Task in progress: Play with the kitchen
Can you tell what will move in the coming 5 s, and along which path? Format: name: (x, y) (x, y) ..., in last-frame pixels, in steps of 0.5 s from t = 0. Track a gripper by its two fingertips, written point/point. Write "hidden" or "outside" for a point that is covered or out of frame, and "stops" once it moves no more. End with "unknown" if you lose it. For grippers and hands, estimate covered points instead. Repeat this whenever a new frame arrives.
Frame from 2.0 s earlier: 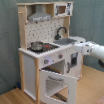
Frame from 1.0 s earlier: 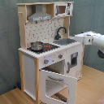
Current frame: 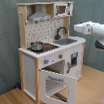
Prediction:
gripper: (74, 25)/(80, 23) (71, 21)/(77, 20) (68, 16)/(74, 15) (67, 15)/(73, 14) (66, 13)/(72, 13) (65, 11)/(71, 11) (63, 11)/(68, 11) (60, 12)/(65, 12) (57, 12)/(63, 12) (57, 12)/(60, 12) (60, 12)/(60, 12)

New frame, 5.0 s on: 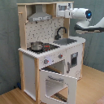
white toy microwave door: (65, 10) (66, 10) (67, 10) (68, 10) (68, 10) (67, 10) stops
gripper: (60, 12)/(60, 12) (62, 12)/(62, 12) (65, 12)/(65, 12) (67, 13)/(67, 13) (69, 12)/(69, 12) (66, 12)/(72, 12) (67, 7)/(72, 7) (65, 5)/(70, 6) (63, 4)/(67, 5) (61, 2)/(66, 3) outside/(65, 1)

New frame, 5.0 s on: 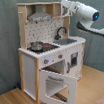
gripper: outside/(65, 1) outside/(65, 1) outside/(64, 2) outside/(65, 3) outside/(65, 4) outside/(65, 7) (63, 0)/(65, 8) (63, 1)/(65, 10) (63, 2)/(64, 11) (63, 4)/(63, 13) (63, 5)/(63, 15)

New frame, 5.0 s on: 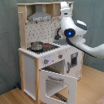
white toy microwave door: (67, 10) (67, 10) (67, 10) (67, 10) (67, 10) (67, 10) (67, 10) (68, 10) (69, 10) (72, 10) (75, 10)
gripper: (63, 5)/(63, 15) (63, 5)/(62, 15) (61, 3)/(61, 14) (59, 2)/(58, 12) (57, 3)/(56, 13) (57, 6)/(56, 11) (56, 9)/(56, 9) (62, 9)/(62, 9) (66, 10)/(66, 10) (70, 11)/(70, 11) (75, 11)/(75, 11)

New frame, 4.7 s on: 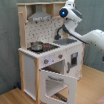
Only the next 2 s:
white toy microwave door: (73, 10) (76, 10) (78, 10) (79, 9) (80, 9)
gripper: (71, 11)/(71, 11) (76, 11)/(76, 11) (80, 11)/(80, 11) (83, 10)/(83, 10) (82, 10)/(82, 10)

